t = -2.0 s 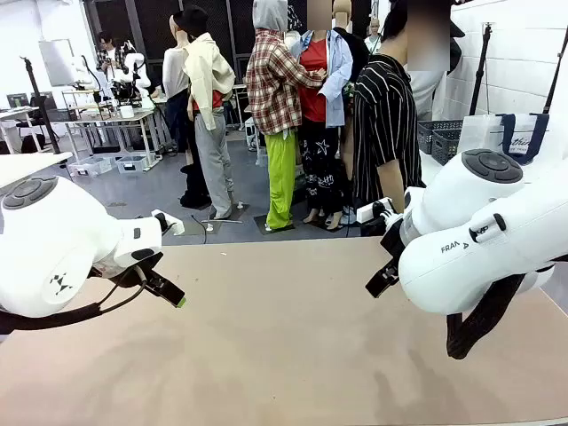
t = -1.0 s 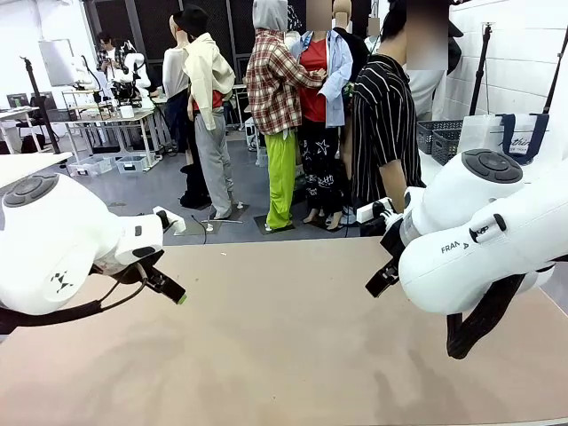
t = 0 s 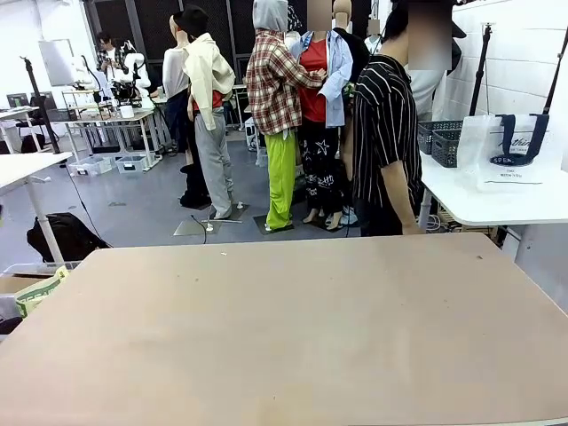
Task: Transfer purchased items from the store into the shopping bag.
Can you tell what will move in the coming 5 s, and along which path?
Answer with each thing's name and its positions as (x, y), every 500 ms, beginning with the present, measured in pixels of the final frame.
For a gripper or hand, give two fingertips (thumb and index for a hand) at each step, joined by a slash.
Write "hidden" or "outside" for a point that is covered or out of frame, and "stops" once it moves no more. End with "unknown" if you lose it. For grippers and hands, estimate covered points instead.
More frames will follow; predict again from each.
white shopping bag with navy handles: (509, 153) (509, 153) (509, 153) (510, 152) (505, 150) (481, 139) (457, 129) (405, 132) (323, 144) (266, 167) (260, 193)
hand on the left: outside outside (435, 177)/(430, 185) (453, 165)/(459, 171) (461, 156)/(476, 160) (434, 152)/(448, 156) (407, 149)/(421, 152) (358, 156)/(370, 160) (300, 164)/(305, 166) outside outside
hand on the right: outside outside outside outside outside outside (396, 209)/(401, 215) (375, 218)/(378, 224) (374, 231)/(379, 235) (378, 248)/(382, 256) outside

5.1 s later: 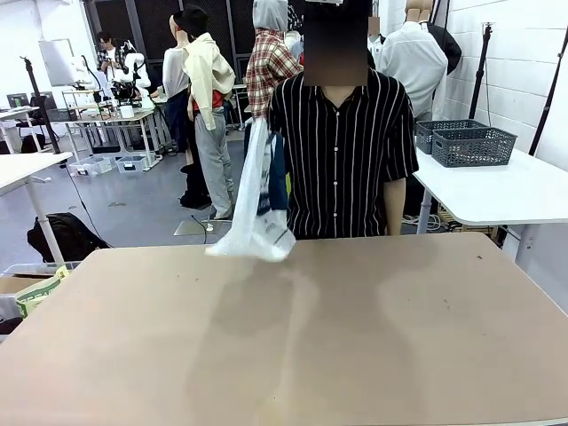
white shopping bag with navy handles: (258, 199) (259, 272) stops
hand on the left: outside (281, 219)/(271, 224) outside outside outside outside outside outside (389, 216)/(385, 228) (435, 165)/(434, 177) (467, 149)/(475, 159)
hand on the right: outside outside outside outside outside outside (367, 243)/(375, 251) (369, 233)/(375, 240) outside outside outside
robot's left gripper: outside outside outside outside (127, 152)/(93, 168) (125, 148)/(90, 163) (194, 161)/(161, 172) (229, 168)/(198, 178) (251, 186)/(221, 194) (255, 187)/(224, 195) (253, 193)/(222, 201)
robot's right gripper: outside outside outside outside/(559, 157) (486, 157)/(438, 149) (486, 157)/(438, 149) (404, 166)/(361, 155) (359, 177)/(320, 161) (317, 203)/(278, 187) (290, 223)/(250, 208) (289, 231)/(250, 217)

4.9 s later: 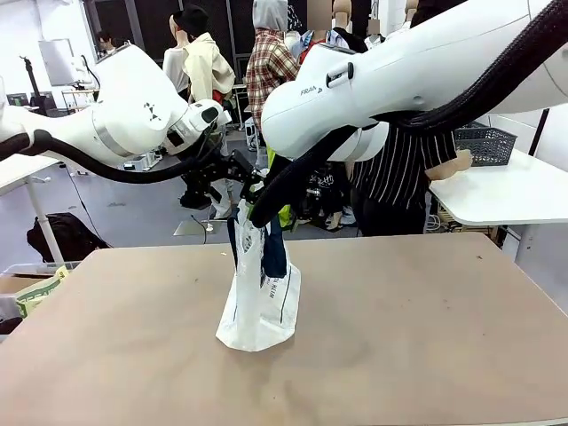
white shopping bag with navy handles: (259, 273) (257, 272) (247, 259) (236, 246) (228, 240) (226, 257) (225, 265) stops
gray plastic basket: (473, 146) (473, 146) (467, 146) (462, 146) (454, 148) (436, 161) (409, 177) (385, 195) (376, 215) (371, 241) (369, 257)
slim snack packets: hidden hidden hidden hidden hidden hidden hidden hidden (372, 229) (367, 255) (365, 270)
yellow and white snack pack: hidden hidden hidden hidden hidden hidden hidden (391, 194) (389, 213) (386, 237) (385, 252)
black cable bundle: hidden hidden hidden hidden hidden hidden hidden hidden (354, 203) (346, 227) (342, 242)
brown cardboard box: hidden hidden hidden hidden hidden hidden hidden hidden (371, 228) (366, 253) (363, 267)
yellow tape measure: hidden hidden hidden hidden hidden hidden hidden (381, 193) (382, 209) (377, 230) (374, 243)
hand on the left: (465, 153)/(471, 162) (475, 133)/(489, 148) (464, 132)/(480, 145) (453, 131)/(472, 143) (438, 132)/(458, 143) (405, 142)/(422, 156) (370, 155)/(382, 170) (343, 168)/(347, 187) (335, 182)/(331, 205) (326, 203)/(320, 224) (324, 218)/(316, 239)
hand on the right: outside outside outside outside outside (397, 209)/(402, 215) (398, 209)/(403, 215) outside (403, 171)/(417, 190) (396, 193)/(412, 212) (394, 209)/(411, 228)
robot's left gripper: (253, 192)/(222, 201) (250, 198)/(230, 203) (242, 202)/(236, 204) (222, 199)/(220, 199) (177, 192)/(176, 193) (174, 223)/(173, 223) stops
robot's right gripper: (290, 231)/(250, 217) (282, 233)/(252, 223) (273, 232)/(265, 229) (282, 225)/(281, 225) (282, 224)/(282, 224) (272, 238)/(271, 238) stops

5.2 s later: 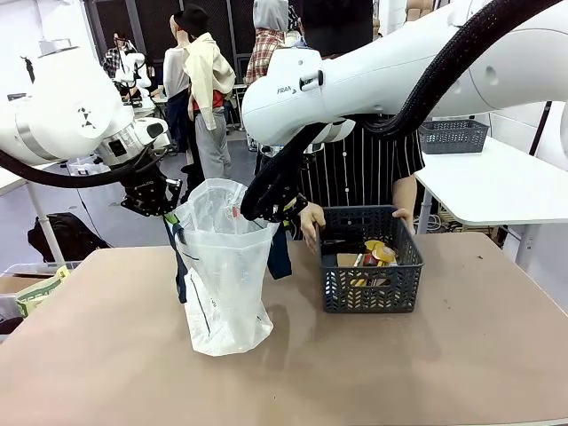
slim snack packets: (365, 272) (365, 272) (365, 272) (365, 272) (365, 272) (365, 272) (365, 273) (365, 275) (358, 245) (341, 167) hidden
hand on the left: (324, 223)/(316, 243) (323, 223)/(315, 243) (323, 223)/(315, 242) (323, 223)/(314, 242) (326, 221)/(324, 232) (339, 234)/(347, 235) (354, 261)/(364, 263) (358, 269)/(371, 272) (356, 246)/(369, 252) (342, 174)/(351, 175) (308, 160)/(316, 158)

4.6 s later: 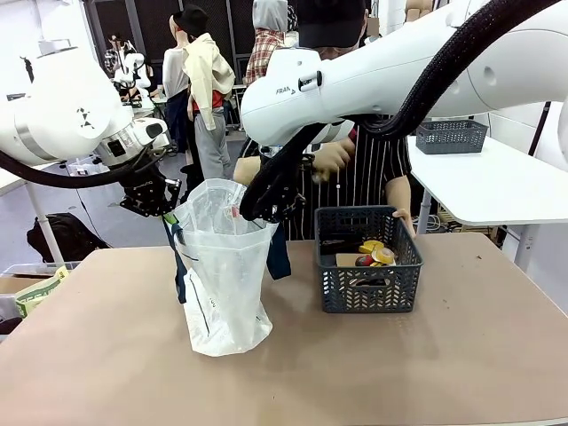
yellow and white snack pack: (383, 257) (383, 257) (383, 257) (383, 258) (382, 258) (381, 258) (381, 260) (380, 260) (373, 242) hidden hidden
small red snack pack: (365, 261) (365, 261) (365, 261) (365, 261) (365, 261) (365, 261) hidden hidden (365, 247) hidden hidden
hand on the left: (339, 160)/(348, 160) (300, 160)/(308, 157) (262, 160)/(269, 154) (259, 174)/(266, 168) (310, 211)/(318, 208) (361, 248)/(370, 247) (375, 260)/(392, 261) (379, 261)/(397, 264) (376, 246)/(390, 248) (313, 178)/(323, 175) (269, 207)/(278, 208)

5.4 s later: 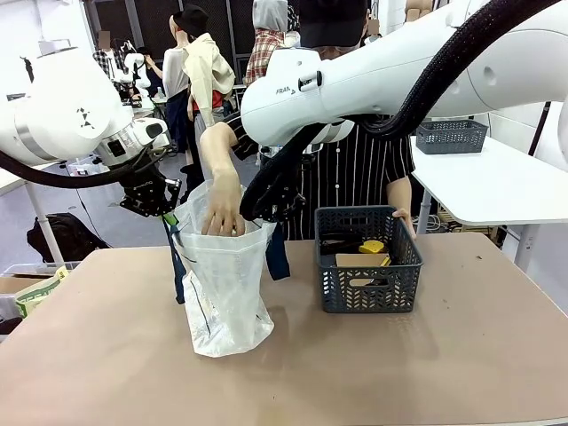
black cable bundle: (342, 246) (342, 246) (342, 246) (341, 246) (339, 246) (338, 246) (304, 210) (263, 165) (229, 156) (217, 182) hidden
hand on the left: (233, 231)/(241, 235) (242, 194)/(249, 203) (304, 195)/(316, 196) (372, 258)/(386, 262) (365, 252)/(367, 257) (359, 247)/(349, 253) (319, 195)/(312, 206) (272, 131)/(269, 150) (234, 122)/(228, 141) (229, 189)/(210, 203) (241, 225)/(217, 237)

